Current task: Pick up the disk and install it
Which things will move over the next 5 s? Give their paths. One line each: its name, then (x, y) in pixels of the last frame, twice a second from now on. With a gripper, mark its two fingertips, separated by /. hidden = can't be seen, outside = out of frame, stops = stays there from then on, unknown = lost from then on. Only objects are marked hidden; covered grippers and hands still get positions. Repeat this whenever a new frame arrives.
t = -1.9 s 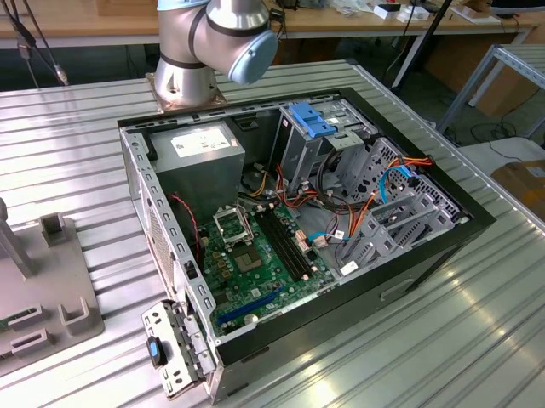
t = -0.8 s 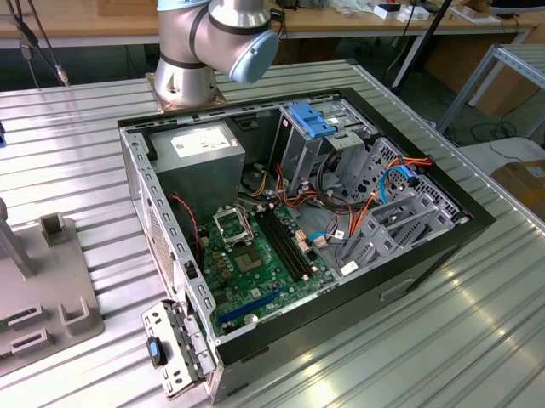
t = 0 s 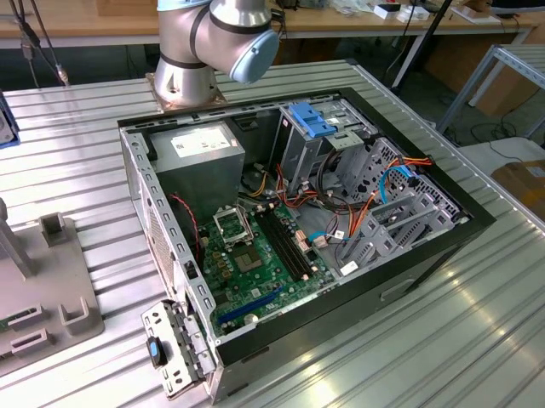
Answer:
hard disk in blue caddy: (3, 113) (3, 112) (3, 105) (4, 96) (5, 88) (8, 81) (16, 75) (29, 71) (46, 68) (67, 67) (98, 64)
gripper: outside outside outside outside outside outside outside outside outside/(3, 40) (29, 23)/(35, 38) (64, 21)/(70, 36)

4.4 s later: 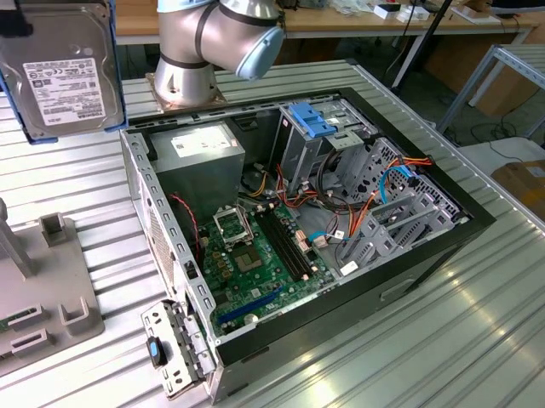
hard disk in blue caddy: (61, 67) (92, 65) (123, 62) (153, 59) (174, 58) (195, 57) (215, 56) (236, 54) (238, 57) (239, 59) (240, 60)
gripper: (23, 23)/(29, 38) (59, 21)/(65, 36) (86, 21)/(93, 35) (131, 19)/(139, 32) (173, 18)/(183, 30) (201, 17)/(211, 29) (215, 16)/(225, 28) (215, 16)/(225, 28) (218, 20)/(228, 32) stops

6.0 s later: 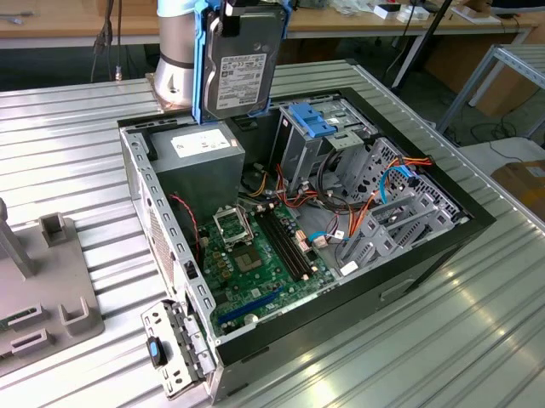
hard disk in blue caddy: (241, 61) (242, 62) (244, 64) (244, 65) (244, 65) (246, 67) (247, 68) (248, 69) (250, 71) (251, 72) (253, 74)
gripper: (221, 23)/(231, 35) (221, 23)/(232, 36) (223, 25)/(234, 38) (224, 26)/(234, 39) (224, 26)/(235, 39) (225, 28)/(236, 40) (228, 31)/(239, 44) stops

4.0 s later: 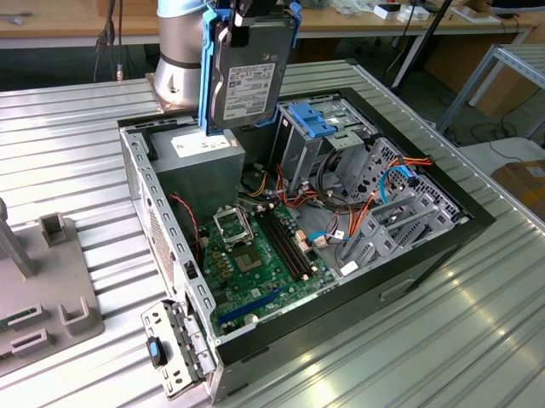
hard disk in blue caddy: (250, 71) (251, 72) (253, 74) (254, 75) (256, 78) (258, 81) (260, 83) (261, 84) (262, 86) stops
gripper: (229, 32)/(240, 45) (229, 32)/(240, 45) (230, 33)/(241, 46) (233, 37)/(244, 50) (236, 40)/(247, 54) (239, 44)/(250, 58) (241, 47)/(253, 61) (242, 47)/(254, 62) (242, 48)/(254, 62) stops

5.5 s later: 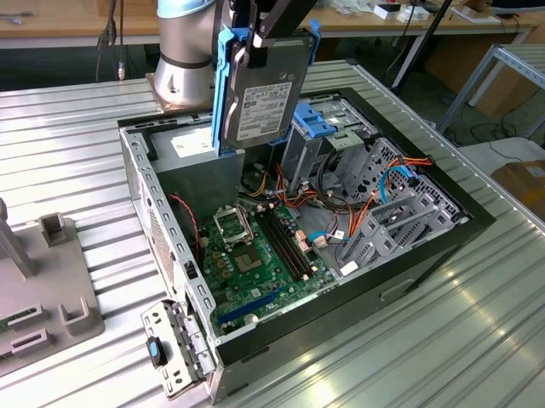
hard disk in blue caddy: (266, 89) (268, 92) (270, 94) (272, 97) (274, 98) (275, 99) (276, 101) (276, 102) (276, 102) (278, 104) (281, 107)
gripper: (245, 51)/(257, 65) (248, 55)/(260, 69) (250, 57)/(262, 72) (252, 59)/(264, 75) (253, 61)/(265, 76) (253, 62)/(266, 77) (255, 64)/(268, 80) (256, 64)/(269, 80) (256, 65)/(269, 80) (258, 67)/(271, 82) (260, 69)/(273, 85)

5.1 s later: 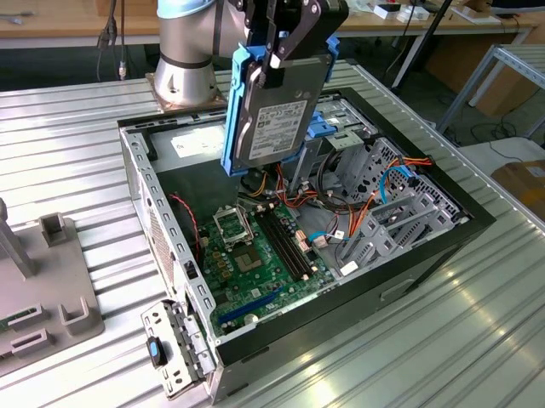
hard disk in blue caddy: (281, 107) (283, 107) (287, 107) (292, 106) (295, 105) (297, 108) (298, 110) (300, 112) (299, 114) (301, 114) (307, 114)
gripper: (260, 69)/(273, 85) (260, 69)/(274, 85) (269, 68)/(283, 84) (274, 68)/(288, 83) (275, 68)/(289, 83) (277, 70)/(291, 86) (281, 74)/(295, 90) (281, 74)/(295, 90) (280, 76)/(294, 92) (280, 77)/(294, 93) (289, 77)/(303, 93)

